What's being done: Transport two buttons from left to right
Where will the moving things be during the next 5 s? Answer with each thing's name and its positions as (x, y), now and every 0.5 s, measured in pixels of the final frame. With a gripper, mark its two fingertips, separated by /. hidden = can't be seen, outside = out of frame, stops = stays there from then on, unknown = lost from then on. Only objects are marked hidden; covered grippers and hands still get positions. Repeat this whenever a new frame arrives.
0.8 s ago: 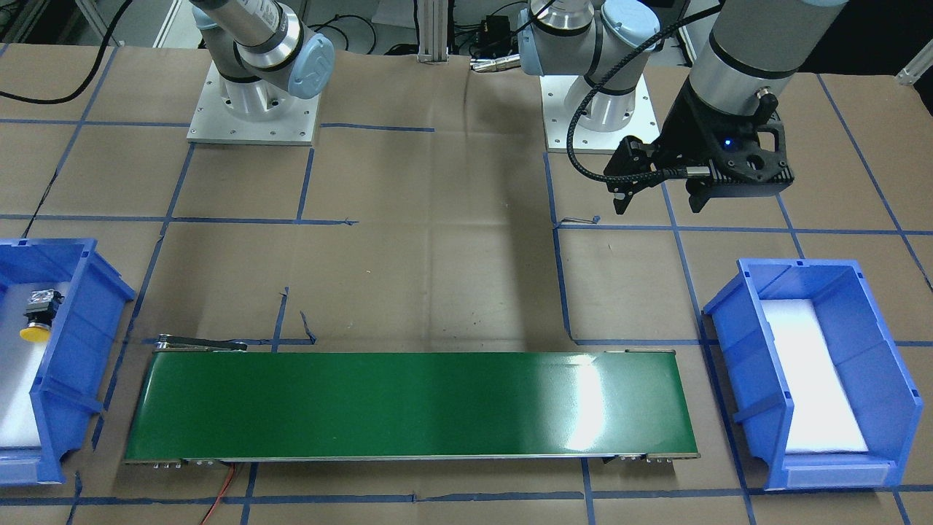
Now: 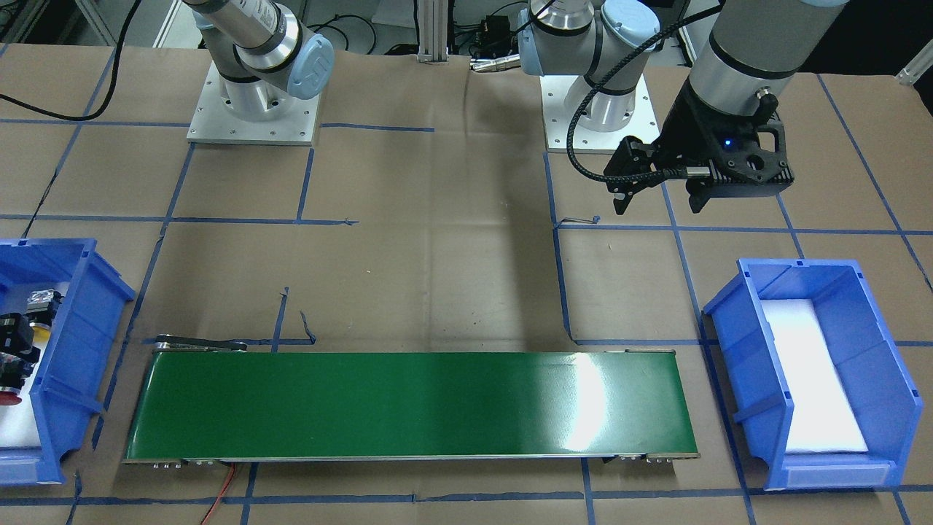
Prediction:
robot's right gripper: (31, 355)/(4, 361) (37, 356)/(10, 362) (46, 350)/outside (10, 347)/outside outside (100, 230)/(23, 230) (232, 189)/(156, 191) (269, 183)/(198, 177) stops

